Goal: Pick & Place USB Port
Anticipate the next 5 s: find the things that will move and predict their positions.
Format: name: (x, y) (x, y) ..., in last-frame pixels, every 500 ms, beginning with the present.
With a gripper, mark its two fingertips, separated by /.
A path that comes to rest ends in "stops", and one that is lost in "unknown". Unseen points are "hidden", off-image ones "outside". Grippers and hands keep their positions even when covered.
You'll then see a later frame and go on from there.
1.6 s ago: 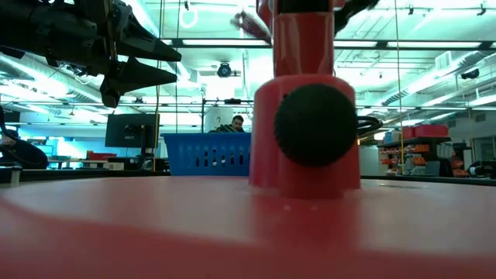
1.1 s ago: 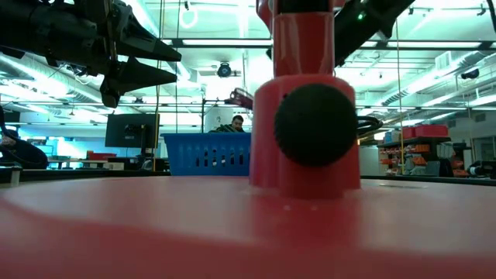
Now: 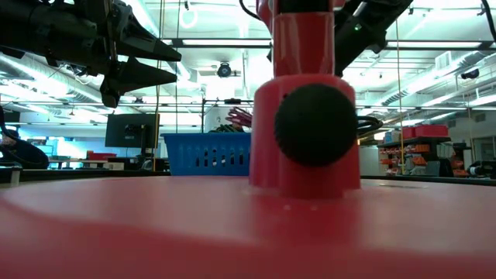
coiled red USB cable: (263, 125) (264, 126) (264, 128) (263, 132) (261, 135) stops
robot's left gripper: (177, 76)/(182, 57) (177, 76)/(182, 57) (177, 76)/(182, 57) (177, 76)/(182, 57) (178, 76)/(183, 59) (163, 12)/outside (128, 25)/(128, 13) (133, 65)/(134, 57) (130, 98)/(130, 90) stops
robot's right gripper: (264, 123)/(264, 123) (268, 123)/(268, 123) (271, 127)/(272, 128) (262, 119)/(266, 122) (235, 85)/(239, 90) outside outside/(361, 7) (403, 25)/(392, 37) (409, 43)/(396, 56) stops

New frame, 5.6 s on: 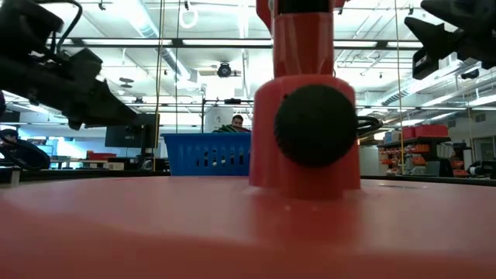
robot's left gripper: (132, 123)/(137, 117) (129, 128)/(138, 123) (124, 129)/(135, 125) (124, 129)/(135, 125) (125, 107)/(134, 100) (132, 70)/(120, 54) (132, 68)/(122, 51) stops
robot's right gripper: (424, 6)/(408, 20) (407, 19)/(396, 32) (402, 27)/(392, 38) (411, 55)/(398, 62) stops

